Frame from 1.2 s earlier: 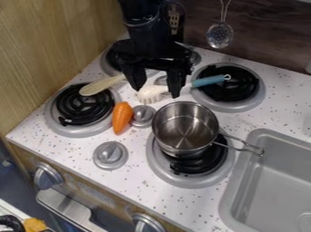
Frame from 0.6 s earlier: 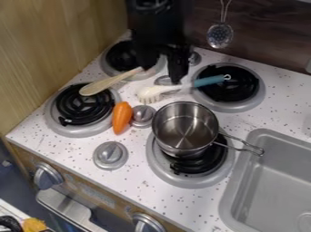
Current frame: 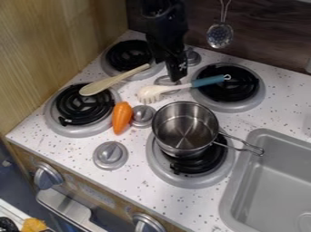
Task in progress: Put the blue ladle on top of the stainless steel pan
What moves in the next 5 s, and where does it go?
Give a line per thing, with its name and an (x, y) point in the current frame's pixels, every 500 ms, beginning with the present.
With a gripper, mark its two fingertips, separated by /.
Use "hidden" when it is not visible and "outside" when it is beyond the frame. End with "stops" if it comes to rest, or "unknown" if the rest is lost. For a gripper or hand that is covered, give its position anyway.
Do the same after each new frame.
white pasta ladle with blue handle: (181, 87) (181, 87) (181, 87) (181, 87) (180, 86) (180, 84) (180, 80) (181, 75) (182, 83) (184, 107) (177, 119)
black robot gripper: (158, 63)/(175, 81) (165, 63)/(179, 81) (172, 70)/(184, 88) (178, 76)/(189, 95) (182, 81)/(190, 97) (181, 82)/(186, 93) (181, 79)/(187, 88) (181, 75)/(189, 83) (181, 82)/(191, 89) (183, 104)/(194, 110) (175, 117)/(187, 122)

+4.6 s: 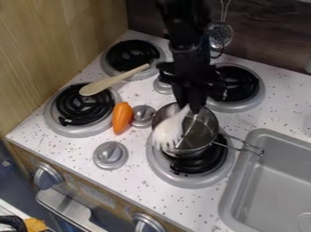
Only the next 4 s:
white pasta ladle with blue handle: (185, 111) (176, 120) (171, 124) (173, 125) (170, 129) (165, 128) stops
stainless steel pan: (188, 130) (188, 130) (188, 130) (188, 130) (188, 130) (182, 128) (179, 126) stops
black robot gripper: (184, 108)/(195, 113) (175, 118)/(186, 123) (170, 121)/(182, 126) (172, 121)/(184, 126) (165, 121)/(190, 125) (159, 120)/(188, 127) (157, 118)/(189, 126) (168, 101)/(200, 110) (158, 82)/(188, 95)

